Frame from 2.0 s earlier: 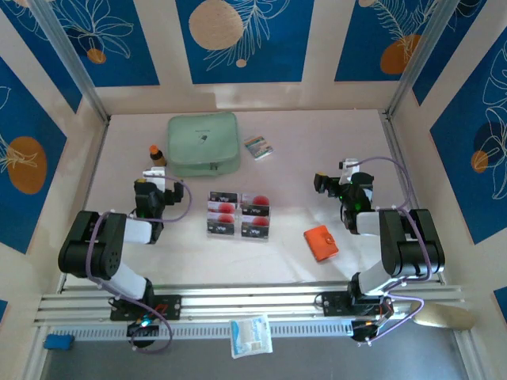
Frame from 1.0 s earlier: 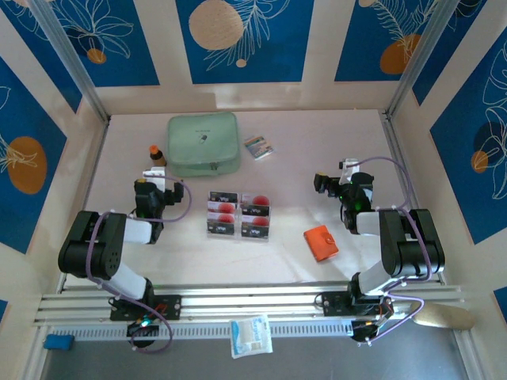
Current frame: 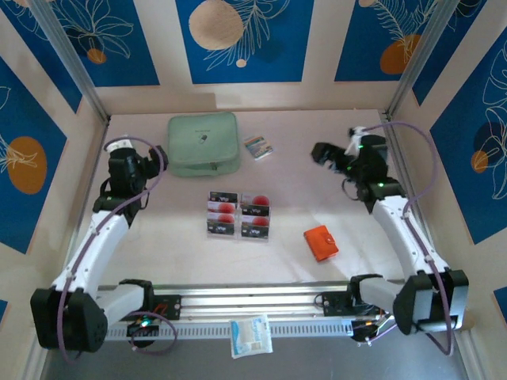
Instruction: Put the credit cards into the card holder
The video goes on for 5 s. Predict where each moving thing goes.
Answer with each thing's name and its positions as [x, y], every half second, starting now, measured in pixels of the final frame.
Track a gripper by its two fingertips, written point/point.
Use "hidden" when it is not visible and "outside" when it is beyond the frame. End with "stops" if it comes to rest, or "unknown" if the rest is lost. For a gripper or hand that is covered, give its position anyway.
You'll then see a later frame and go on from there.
clear acrylic card stand with credit cards: [238, 215] [238, 215] [238, 215] [245, 210] [264, 197] [283, 189] [284, 189] [284, 189] [284, 189] [285, 185] [285, 183]
robot's left gripper: [128, 164]/[156, 151] [152, 223]/[179, 211] [161, 227]/[189, 219] [174, 222]/[201, 217] [197, 204]/[224, 201] [217, 187]/[243, 185] [215, 185]/[241, 185] [186, 188]/[214, 183] [177, 200]/[204, 191] stops
robot's right gripper: [317, 148]/[340, 155] [268, 227]/[293, 219] [265, 242]/[290, 229] [272, 232]/[298, 222] [287, 213]/[314, 208] [298, 207]/[324, 205] [296, 192]/[323, 194] [257, 208]/[279, 209] [234, 212]/[256, 211] [234, 199]/[256, 199] [242, 193]/[263, 193]

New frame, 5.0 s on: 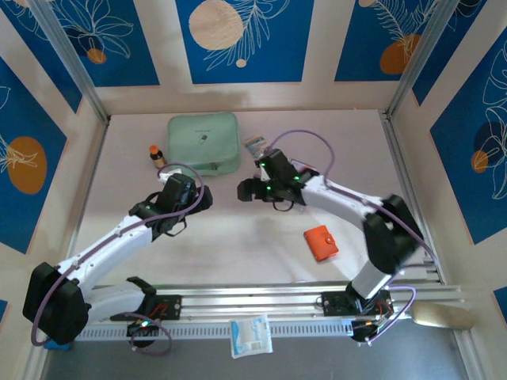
orange card holder wallet: [321, 243] [321, 243] [321, 243] [321, 243] [316, 240] [312, 235] [310, 236] [310, 236] [309, 236] [298, 234] [270, 204]
robot's left gripper: [176, 203]/[203, 194] [186, 203]/[212, 195] [191, 203]/[216, 194] [192, 203]/[217, 195] [193, 205]/[219, 196] [195, 204]/[220, 195] [195, 204]/[220, 195] [197, 201]/[223, 192] [199, 203]/[224, 194] [196, 204]/[221, 194] [215, 195]/[234, 181]
robot's right gripper: [243, 193]/[264, 193] [315, 213]/[335, 226] [328, 234]/[345, 254] [324, 235]/[337, 252] [325, 243]/[330, 250] [325, 243]/[325, 244] [320, 239]/[326, 246] [321, 240]/[329, 250] [323, 240]/[325, 243] [312, 233]/[312, 233] [282, 200]/[282, 201]

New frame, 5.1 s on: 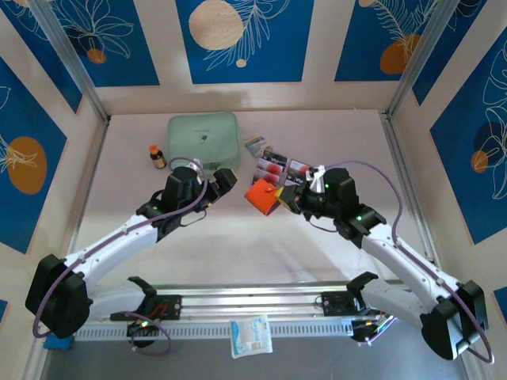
orange card holder wallet: [264, 197] [247, 183] [243, 181] [242, 182] [242, 183] [242, 188] [245, 194] [244, 197] [244, 200] [247, 198] [249, 187]
robot's left gripper: [217, 192]/[234, 178] [223, 181]/[234, 168] [226, 180]/[235, 168] [227, 180]/[234, 170] [228, 172]/[229, 171] [230, 173]/[231, 173] [236, 179]/[237, 179] [237, 180]/[237, 180] [238, 184]/[239, 184] [239, 182]/[240, 182] [239, 172]/[239, 172]
robot's right gripper: [277, 194]/[277, 195] [260, 180]/[260, 180] [255, 179]/[255, 179] [253, 178]/[253, 179] [253, 178]/[253, 178] [275, 204]/[282, 211] [260, 185]/[274, 188] [249, 193]/[261, 194] [253, 198]/[254, 198] [282, 210]/[283, 210] [269, 189]/[282, 195]

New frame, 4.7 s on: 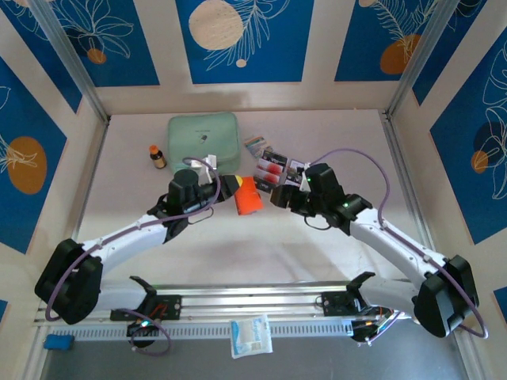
orange card holder wallet: [247, 196] [250, 181] [250, 176] [249, 175] [249, 176] [249, 176] [249, 176] [249, 180] [257, 200] [258, 203] [258, 206]
robot's left gripper: [239, 179]/[240, 179] [237, 166]/[237, 166] [236, 162]/[236, 162] [235, 161]/[235, 161] [235, 163]/[236, 162] [235, 163]/[236, 162] [236, 163]/[236, 162] [236, 168]/[236, 167] [230, 182]/[243, 168] [227, 191]/[251, 182] [217, 201]/[242, 193]
robot's right gripper: [273, 197]/[287, 202] [279, 192]/[289, 201] [272, 183]/[278, 193] [264, 184]/[269, 193] [269, 178]/[273, 186] [266, 180]/[270, 188] [260, 181]/[263, 190] [262, 183]/[262, 183] [271, 202]/[271, 203] [264, 209]/[264, 209] [265, 206]/[266, 206]

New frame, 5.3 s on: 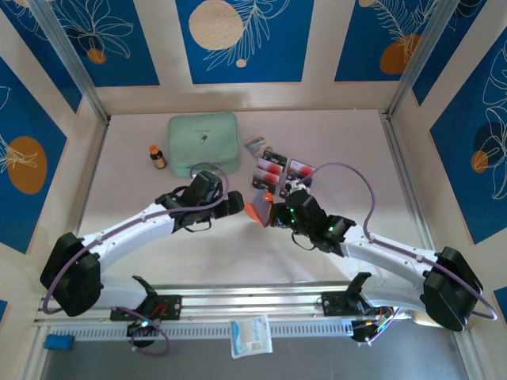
orange card holder wallet: [259, 208] [257, 219] [254, 222] [250, 222] [249, 227] [248, 230] [247, 230] [246, 230] [243, 230] [238, 232] [234, 232]
robot's left gripper: [213, 211]/[239, 203] [216, 217]/[243, 216] [221, 209]/[247, 207] [215, 220]/[243, 221] [210, 227]/[237, 233] [207, 223]/[233, 233] [206, 219]/[232, 230] [206, 219]/[232, 230] [206, 219]/[232, 230] [202, 222]/[228, 232] [200, 223]/[226, 233]
robot's right gripper: [273, 208]/[274, 208] [268, 218]/[269, 218] [262, 221]/[262, 221] [263, 219]/[264, 219] [270, 228]/[270, 228] [267, 230]/[275, 235] [278, 221]/[293, 230] [263, 219]/[282, 225] [278, 225]/[279, 226] [268, 226]/[268, 226] [269, 231]/[272, 233]

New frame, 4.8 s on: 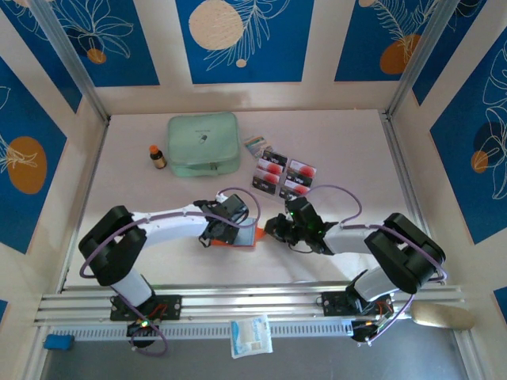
robot's left gripper: [201, 222]/[227, 232] [200, 223]/[226, 233] [200, 224]/[226, 233] [200, 224]/[226, 233] [204, 221]/[232, 229] [231, 214]/[258, 216] [218, 238]/[244, 239] [216, 234]/[242, 238] [216, 231]/[242, 235] [214, 233]/[240, 238] [213, 233]/[239, 238]
robot's right gripper: [266, 227]/[267, 228] [267, 223]/[267, 224] [247, 227]/[248, 227] [264, 232]/[265, 232] [265, 232]/[266, 232] [265, 232]/[265, 232] [266, 231]/[266, 231] [268, 228]/[268, 228] [254, 219]/[254, 219] [252, 224]/[252, 224] [247, 223]/[248, 224]

